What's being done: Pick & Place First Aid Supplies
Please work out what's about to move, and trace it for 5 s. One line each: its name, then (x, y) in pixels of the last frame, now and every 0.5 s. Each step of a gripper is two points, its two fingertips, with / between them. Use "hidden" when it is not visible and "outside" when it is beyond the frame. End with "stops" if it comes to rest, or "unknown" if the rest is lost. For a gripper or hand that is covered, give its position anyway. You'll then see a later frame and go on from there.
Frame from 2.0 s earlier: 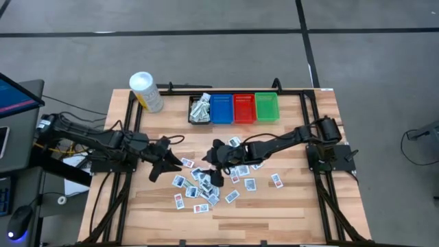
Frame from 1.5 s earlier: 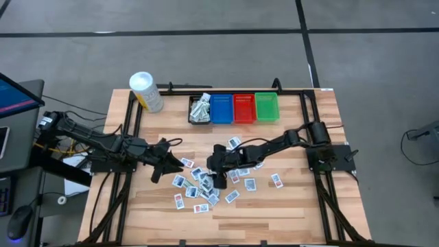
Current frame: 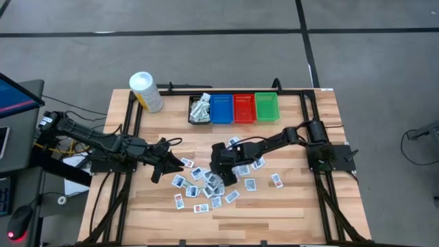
robot's right gripper: (217, 172)/(214, 162) (219, 168)/(217, 163) (223, 168)/(222, 163) (222, 166)/(220, 161) (223, 167)/(222, 163) (224, 166)/(222, 162) (221, 170)/(217, 161) (226, 171)/(223, 164) (223, 167)/(222, 163) (222, 171)/(221, 163) (220, 172)/(219, 166)

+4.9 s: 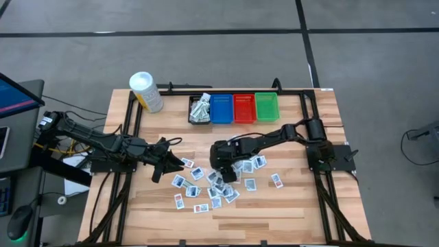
wrapped adhesive bandage: (215, 178) (214, 176) (212, 156) (215, 157) (206, 161) (203, 162) (203, 163) (203, 163) (203, 163) (203, 163) hidden
white and blue wipe packet: (213, 177) (210, 174) (209, 156) (210, 160) (211, 166) (211, 168) (211, 168) (211, 168) hidden hidden hidden
robot's right gripper: (219, 171)/(217, 163) (220, 172)/(220, 172) (216, 151)/(216, 151) (216, 148)/(216, 147) (214, 152)/(214, 150) (209, 162)/(208, 160) (199, 167)/(198, 161) (204, 168)/(203, 161) (205, 168)/(204, 166) (203, 170)/(203, 168) (203, 172)/(202, 165)

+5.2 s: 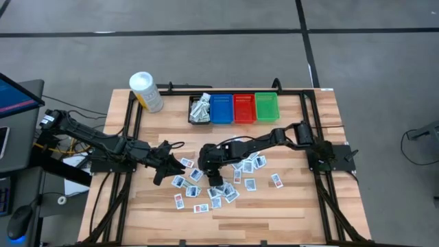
robot's left gripper: (186, 168)/(185, 172) (186, 168)/(185, 172) (186, 168)/(185, 172) (186, 168)/(185, 172) (186, 168)/(185, 172) (185, 166)/(184, 171) (186, 162)/(185, 168) stops
robot's right gripper: (204, 175)/(203, 167) (206, 177)/(205, 171) (206, 175)/(206, 174) (200, 174)/(200, 174) (191, 169)/(191, 169) (192, 165)/(192, 165) (191, 170)/(191, 170) (190, 170)/(190, 170) (187, 167)/(187, 167) (191, 164)/(191, 158) (203, 161)/(204, 155)

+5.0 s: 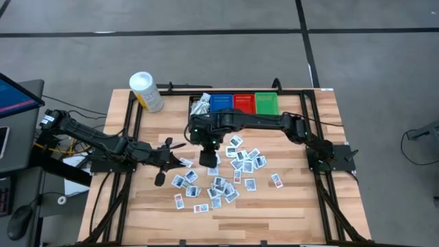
wrapped adhesive bandage: (185, 162) (188, 141) (193, 121) (200, 107) (202, 106) (202, 106) stops
robot's left gripper: (186, 165)/(186, 165) (188, 148)/(188, 148) (191, 121)/(191, 121) (200, 111)/(200, 111) (200, 111)/(201, 112) (199, 109)/(203, 111) (193, 109)/(195, 112) (187, 132)/(187, 136) (185, 149)/(184, 154) (181, 166)/(178, 170) (180, 169)/(177, 174)
robot's right gripper: (203, 161)/(204, 155) (209, 157)/(210, 150) (225, 129)/(227, 121) (236, 112)/(237, 105) (236, 114)/(237, 106) (236, 117)/(237, 110) (232, 133)/(233, 126) (219, 142)/(221, 136) (203, 157)/(205, 151) (199, 167)/(201, 162) (193, 183)/(194, 178)

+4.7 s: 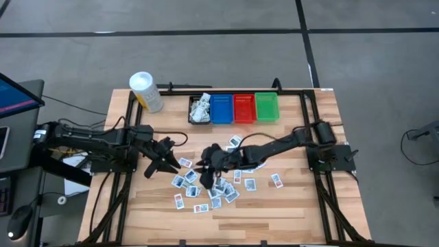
robot's left gripper: (180, 168)/(178, 172) (180, 169)/(178, 174) (181, 169)/(178, 174) (181, 169)/(178, 174) (181, 169)/(178, 174) (181, 169)/(178, 174) (181, 170)/(178, 174) (182, 171)/(180, 175) (186, 172)/(182, 177) (195, 167)/(190, 176) (198, 172)/(193, 181)
robot's right gripper: (194, 171)/(196, 166) (194, 184)/(195, 179) (199, 193)/(200, 188) (201, 193)/(202, 188) (199, 190)/(199, 188) (200, 188)/(201, 188) (205, 178)/(205, 178) (197, 173)/(197, 173) stops

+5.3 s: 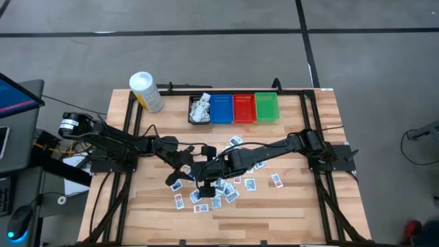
wrapped adhesive bandage: hidden hidden hidden (198, 174) (203, 159) (204, 124) (205, 115) stops
robot's left gripper: (199, 172)/(195, 181) (199, 174)/(197, 178) (198, 175)/(198, 176) (198, 175)/(198, 175) (202, 159)/(202, 159) (203, 126)/(203, 126) (204, 96)/(204, 96) (203, 102)/(203, 102) (202, 106)/(204, 107) (200, 100)/(203, 103) (197, 108)/(197, 115)
robot's right gripper: (196, 172)/(196, 172) (196, 172)/(196, 172) (196, 172)/(196, 172) (203, 174)/(204, 168) (227, 151)/(229, 145) (255, 133)/(258, 128) (254, 143)/(257, 139) (253, 144)/(256, 140) (253, 142)/(256, 139) (252, 142)/(255, 139) (241, 150)/(243, 146)

